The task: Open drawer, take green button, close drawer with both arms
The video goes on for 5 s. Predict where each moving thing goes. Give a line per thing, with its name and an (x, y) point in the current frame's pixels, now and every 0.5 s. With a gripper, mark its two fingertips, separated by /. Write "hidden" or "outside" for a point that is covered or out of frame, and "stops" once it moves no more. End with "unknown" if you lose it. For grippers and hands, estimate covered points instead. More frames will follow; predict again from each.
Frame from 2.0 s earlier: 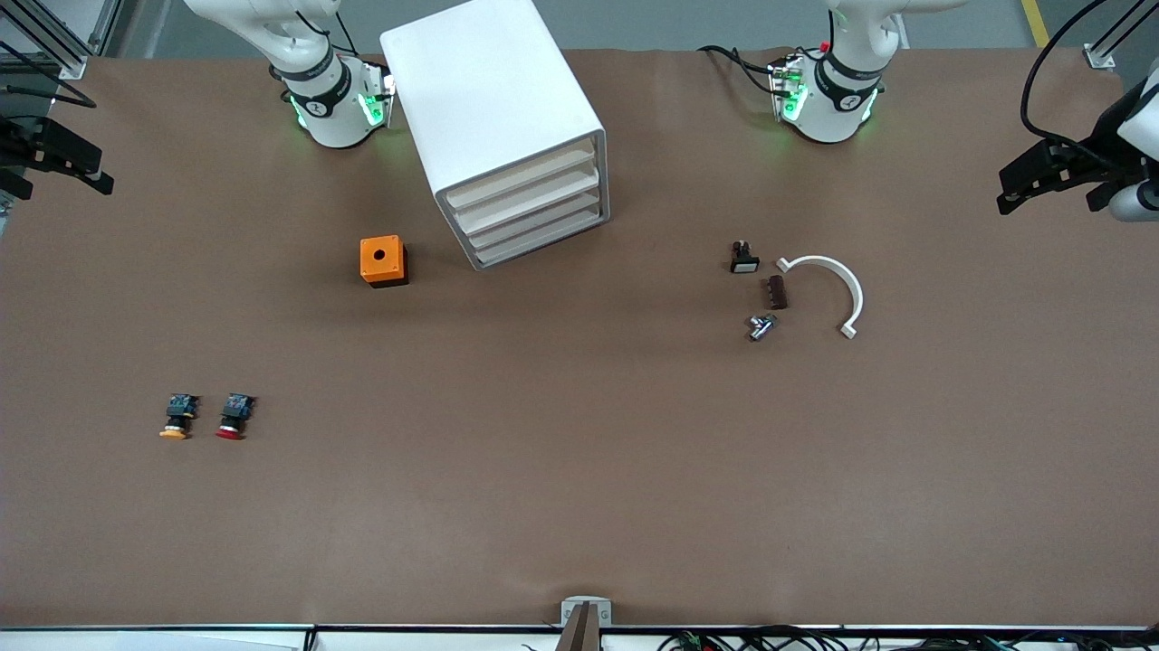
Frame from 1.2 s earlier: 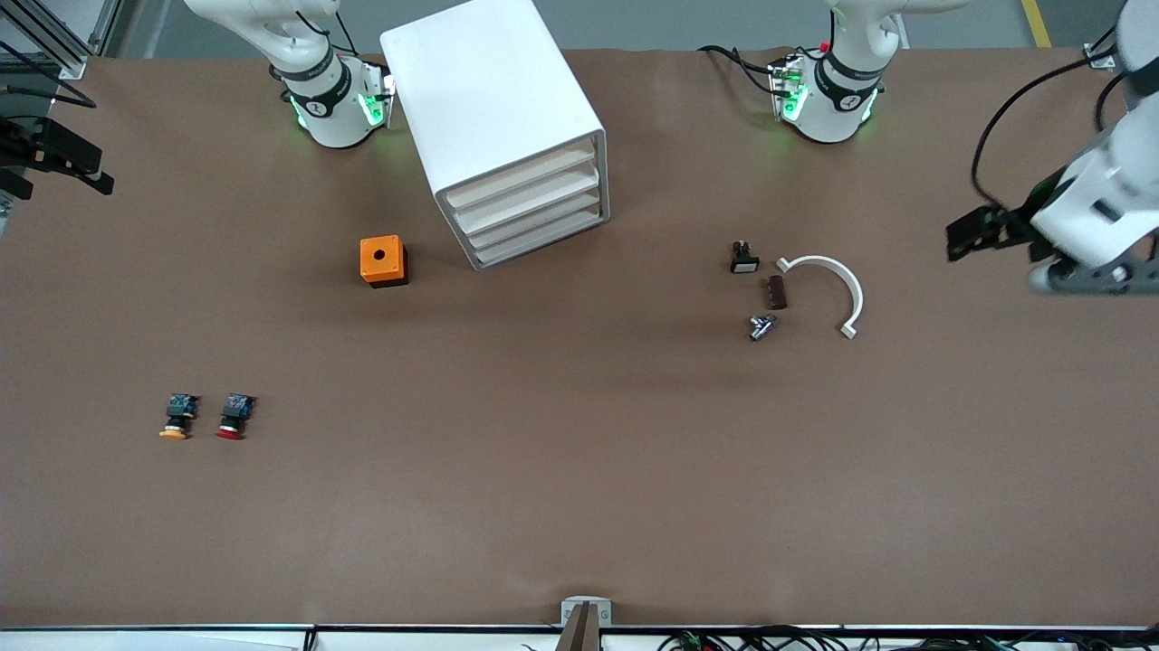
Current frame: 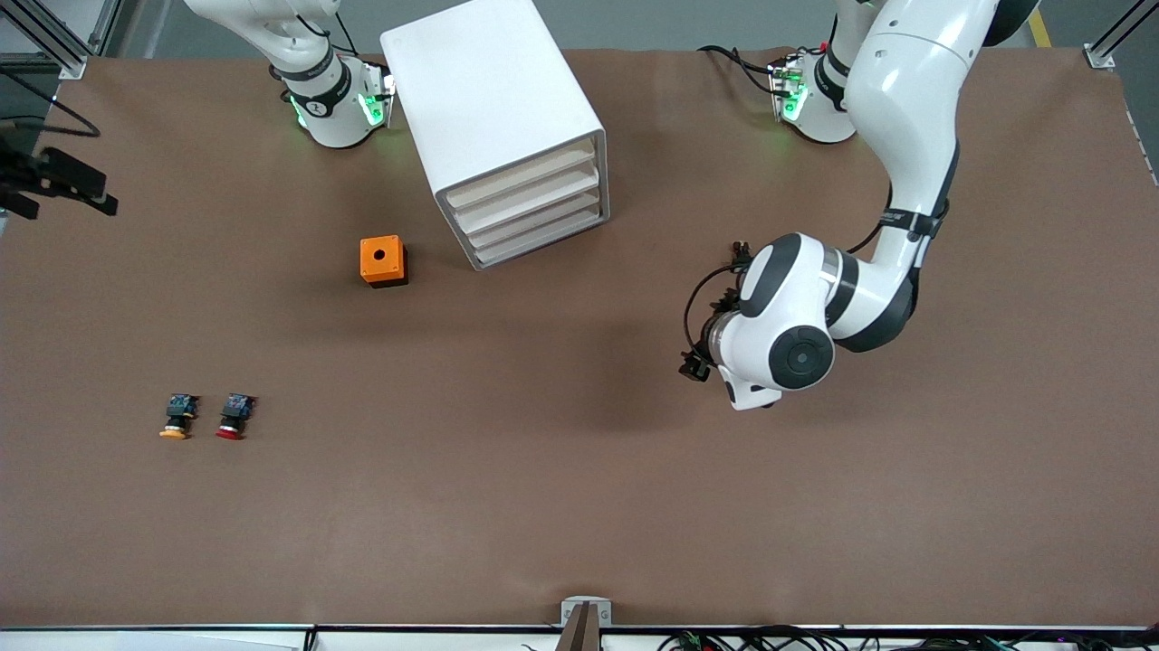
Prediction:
white drawer: (509, 168) (509, 168) (509, 168) (509, 168) (509, 168) (509, 168) (511, 173) (515, 180) (528, 205) (534, 217) (534, 217)
green button: hidden hidden hidden hidden hidden hidden hidden (532, 226) (545, 247) (552, 260) (552, 260)
robot's left gripper: (686, 354)/(713, 309) (642, 337)/(657, 289) (614, 324)/(621, 280) (580, 295)/(579, 260) (553, 253)/(548, 227) (546, 231)/(541, 209) (543, 224)/(539, 208) (546, 227)/(545, 222) (565, 267)/(564, 262) (570, 278)/(570, 271) (593, 318)/(590, 284)
robot's right gripper: (39, 211)/(113, 208) (78, 269)/(142, 269) (82, 273)/(145, 277) (93, 269)/(153, 279) (114, 263)/(172, 279) (193, 258)/(242, 292) (282, 277)/(320, 320) (387, 288)/(413, 336) (467, 276)/(489, 324) (506, 260)/(528, 306) (530, 249)/(553, 292)

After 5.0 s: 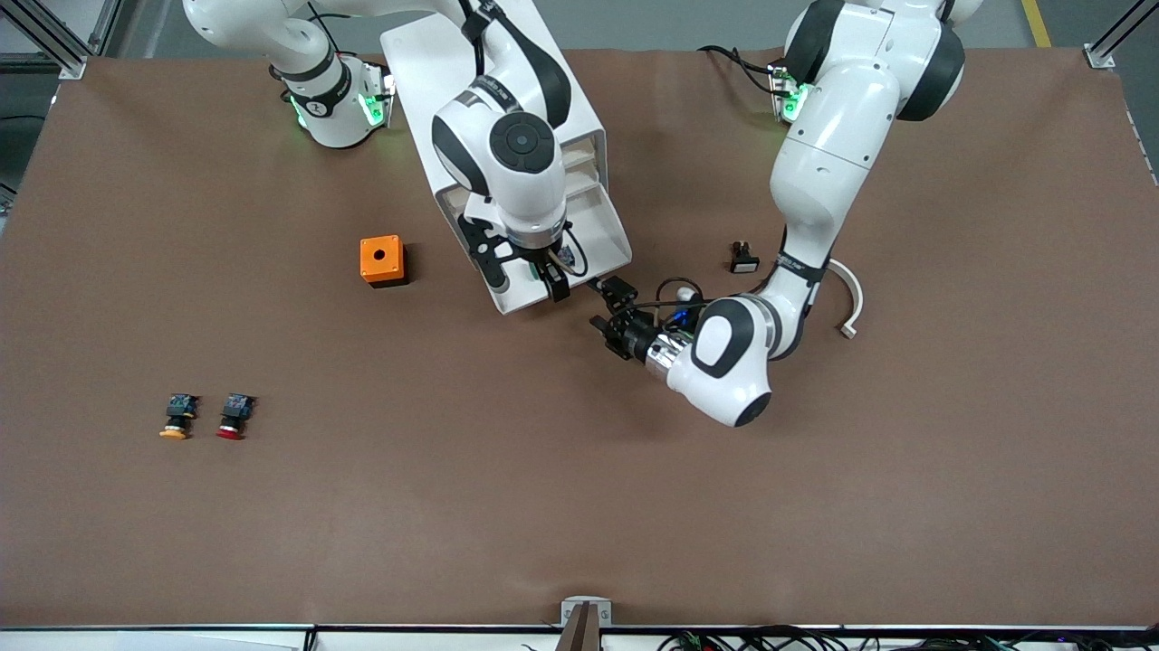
green button: (552, 260) (552, 260) (552, 260) (552, 260) (552, 260) (548, 268) (503, 311) (385, 377) (318, 402) (275, 418) (275, 420)
robot's left gripper: (593, 318)/(590, 283) (649, 364)/(645, 320) (713, 389)/(713, 335) (757, 397)/(757, 339) (770, 400)/(785, 344) (765, 400)/(792, 351) (742, 399)/(775, 356) (715, 392)/(759, 362) (646, 368)/(695, 352) (605, 342)/(653, 332) (579, 307)/(625, 300)
robot's right gripper: (530, 249)/(553, 292) (540, 243)/(566, 283) (549, 238)/(577, 276) (548, 240)/(574, 277) (550, 247)/(569, 274) (556, 255)/(568, 272) (494, 300)/(513, 314) (373, 360)/(396, 366) (311, 388)/(333, 391) (263, 403)/(285, 405) (264, 410)/(285, 412)

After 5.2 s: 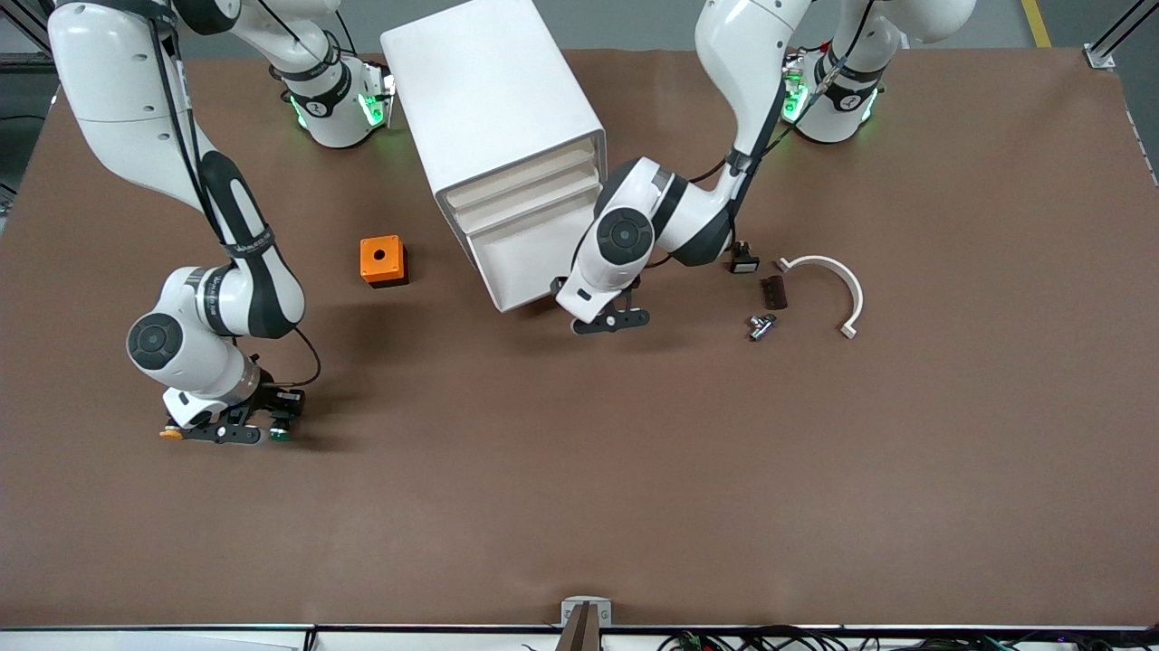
white drawer: (532, 215) (511, 174) stops
robot's left gripper: (565, 294)/(611, 287) (537, 260)/(582, 252) (521, 235)/(564, 224) (530, 256)/(573, 242) (635, 354)/(680, 329) (804, 375)/(852, 340) (925, 313)/(984, 287) (1004, 219)/(1075, 209) (977, 180)/(1053, 174) (966, 186)/(1043, 181) (965, 190)/(1043, 185)
robot's right gripper: (275, 408)/(295, 410) (292, 406)/(312, 408) (279, 406)/(317, 408) (232, 388)/(282, 394) (129, 339)/(187, 346) (40, 289)/(107, 297) outside/(62, 283) outside/(57, 237) (7, 190)/(83, 191) outside/(76, 194) outside/(71, 191)

